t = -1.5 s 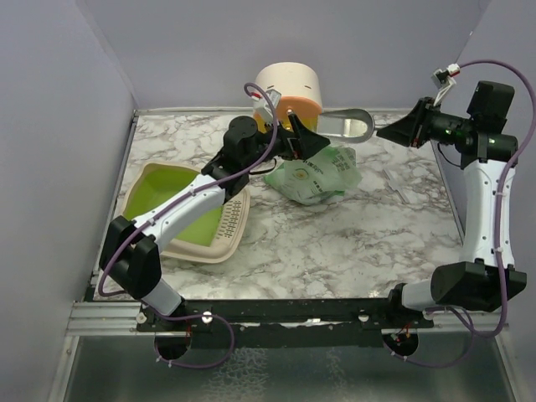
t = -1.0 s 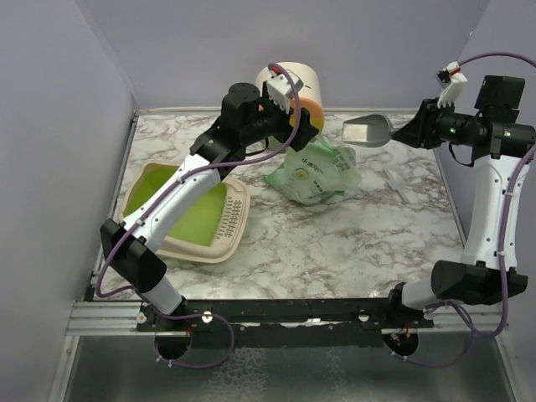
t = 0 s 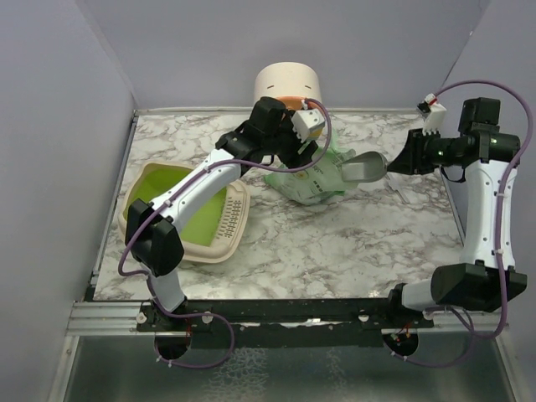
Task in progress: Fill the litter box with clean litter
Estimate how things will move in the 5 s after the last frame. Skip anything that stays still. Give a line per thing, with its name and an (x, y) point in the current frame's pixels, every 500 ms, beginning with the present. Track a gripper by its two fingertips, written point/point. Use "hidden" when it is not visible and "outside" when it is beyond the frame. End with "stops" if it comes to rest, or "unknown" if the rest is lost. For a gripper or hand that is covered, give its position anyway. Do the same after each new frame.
metal scoop: (367, 167) (358, 165) (349, 164) hidden hidden hidden hidden hidden hidden hidden hidden
light green litter bag: (314, 173) (314, 173) (314, 173) (314, 172) (313, 172) (311, 172) (306, 171) (304, 172) (302, 174) stops
robot's left gripper: (300, 142)/(312, 161) (305, 143)/(311, 152) (310, 148)/(310, 149) (311, 149)/(312, 149) (312, 148)/(312, 149) (313, 149)/(314, 150) (313, 150)/(314, 151) (313, 152)/(314, 153) (315, 153)/(315, 153) (313, 152)/(314, 153) (302, 150)/(303, 151)
robot's right gripper: (390, 168)/(395, 167) (374, 171)/(378, 170) (361, 161)/(366, 160) (350, 164)/(355, 162) (334, 170)/(338, 168) (328, 172)/(333, 170) (322, 172)/(326, 170) (317, 179)/(320, 177) (317, 183)/(319, 182) (318, 184)/(320, 183) (323, 172)/(324, 171)

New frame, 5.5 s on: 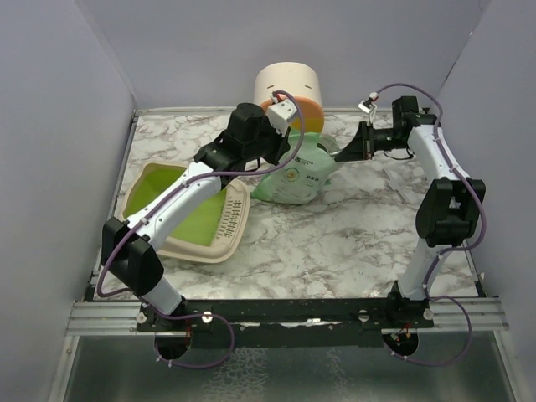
metal scoop: (325, 151) (331, 150) (342, 148) (353, 144) (356, 146) (360, 133) (362, 125) (342, 121) (319, 118) (299, 121) (281, 125)
green litter pellets: hidden hidden (332, 151) (338, 145) (340, 144) (344, 132) (344, 123) (325, 120) (302, 119) (285, 124) (268, 129)
robot's left gripper: (288, 145)/(289, 146) (279, 126)/(287, 131) (277, 126)/(284, 131) (274, 126)/(282, 131) (272, 128)/(280, 134) (271, 130)/(278, 135) (269, 133)/(277, 138) (264, 134)/(272, 139) (260, 139)/(268, 144) (258, 145)/(265, 150) (258, 153)/(264, 157)
robot's right gripper: (335, 159)/(335, 159) (351, 153)/(351, 154) (367, 153)/(367, 154) (380, 150)/(380, 151) (385, 153)/(385, 155) (389, 141)/(389, 143) (391, 132)/(391, 134) (372, 129)/(371, 131) (351, 121)/(350, 123) (328, 120)/(327, 122) (309, 122)/(308, 124)

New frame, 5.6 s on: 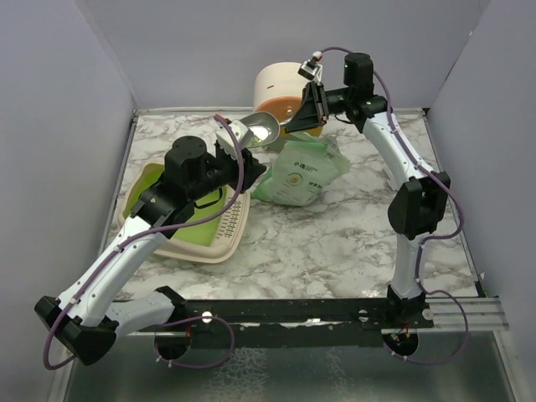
metal scoop: (258, 130) hidden hidden hidden hidden hidden hidden (197, 163) (193, 157) (197, 150) (262, 121)
green litter pellets: (249, 137) hidden hidden hidden hidden hidden (197, 218) (192, 220) stops
robot's left gripper: (261, 162)/(267, 167) (261, 162)/(267, 168) (261, 163)/(267, 169) (260, 162)/(266, 168) (258, 162)/(264, 167) (256, 164)/(262, 169) (254, 168)/(260, 173) (252, 169)/(258, 175) (251, 170)/(258, 176) (248, 175)/(256, 181) (248, 176)/(256, 183)
robot's right gripper: (285, 129)/(284, 131) (260, 146)/(259, 148) (246, 157)/(245, 158) (237, 156)/(237, 156) (230, 168)/(231, 167) (226, 171)/(228, 168) (219, 177)/(221, 173) (218, 168)/(221, 163) (212, 162)/(215, 156) stops

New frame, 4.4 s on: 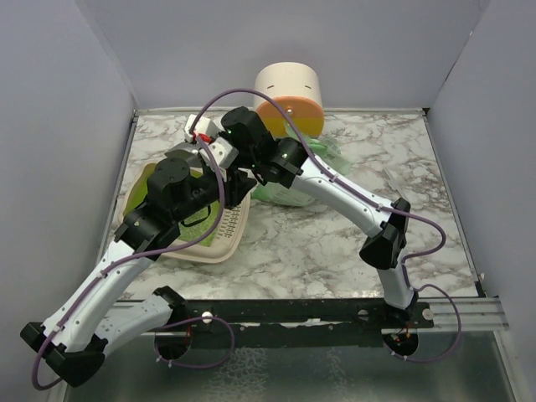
metal scoop: (184, 155) (250, 126) (316, 98) (382, 80) (363, 121) (346, 158) (344, 162) (342, 165) (337, 163) (332, 161) (332, 163)
robot's left gripper: (249, 173)/(256, 180) (248, 177)/(255, 183) (253, 165)/(262, 173) (276, 138)/(294, 159) (290, 135)/(304, 159) (293, 144)/(305, 166) (296, 153)/(305, 169) (300, 160)/(301, 161) (293, 157)/(294, 158) (291, 144)/(300, 155) (302, 141)/(311, 153)
robot's right gripper: (207, 162)/(210, 155) (208, 164)/(211, 156) (262, 119)/(266, 114) (394, 98)/(402, 94) (374, 147)/(380, 145) (367, 163)/(372, 160) (363, 172)/(368, 170) (362, 169)/(367, 166) (357, 157)/(362, 155) (349, 163)/(353, 162) (349, 168)/(353, 166)

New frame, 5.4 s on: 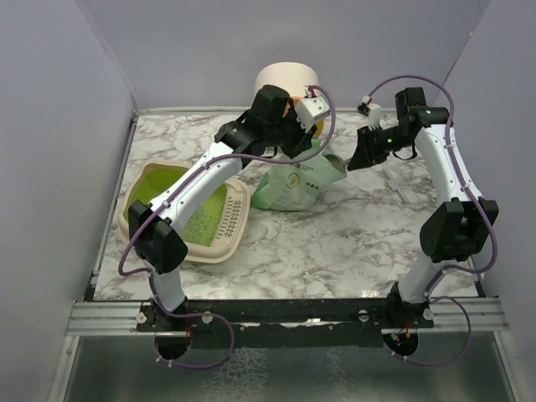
metal scoop: (332, 165) (334, 165) (335, 165) (337, 165) hidden hidden hidden (351, 164) stops
light green litter bag: (297, 176) (297, 175) (297, 174) (305, 172) (327, 166) (336, 165) (328, 171) (321, 177) stops
robot's left gripper: (308, 141)/(312, 147) (299, 146)/(307, 159) (289, 167)/(290, 169) (300, 158)/(300, 159) (331, 151)/(332, 152) (328, 146)/(328, 147) (309, 144)/(309, 144) (299, 162)/(300, 163) stops
robot's right gripper: (349, 168)/(352, 166) (348, 170)/(352, 168) (348, 171)/(351, 169) (348, 171)/(352, 169) (370, 165)/(375, 164) (374, 168)/(378, 167) (372, 185)/(376, 183) (370, 173)/(374, 172) (367, 166)/(371, 166) (366, 160)/(369, 160) (366, 149)/(371, 149)

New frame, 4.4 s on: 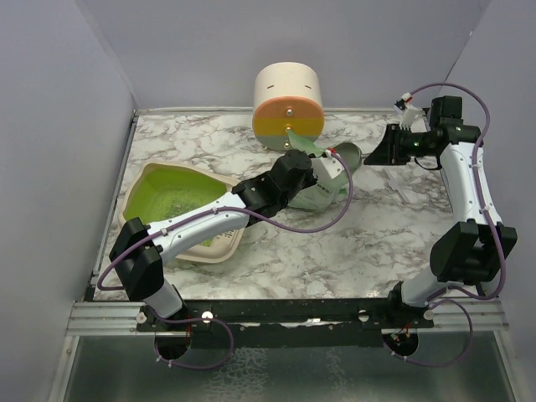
metal scoop: (347, 157) (349, 161) (351, 164) (353, 167) (355, 169) hidden hidden hidden hidden hidden hidden
light green litter bag: (318, 176) (319, 176) (320, 176) (320, 176) (321, 177) (321, 177) (322, 177) (323, 176) (323, 176) (326, 175) (331, 174)
robot's left gripper: (301, 163)/(302, 164) (303, 164)/(303, 165) (303, 164)/(303, 165) (304, 165)/(305, 166) (305, 167)/(305, 167) (305, 167)/(306, 168) (306, 167)/(306, 168) (306, 167)/(307, 168) (308, 158)/(313, 166) stops
robot's right gripper: (366, 161)/(370, 161) (366, 151)/(371, 151) (366, 150)/(371, 150) (372, 158)/(377, 156) (372, 166)/(377, 163) (371, 176)/(377, 172) (365, 174)/(372, 169) (363, 174)/(371, 169) (365, 173)/(376, 168) (364, 175)/(370, 174) (366, 170)/(367, 169)

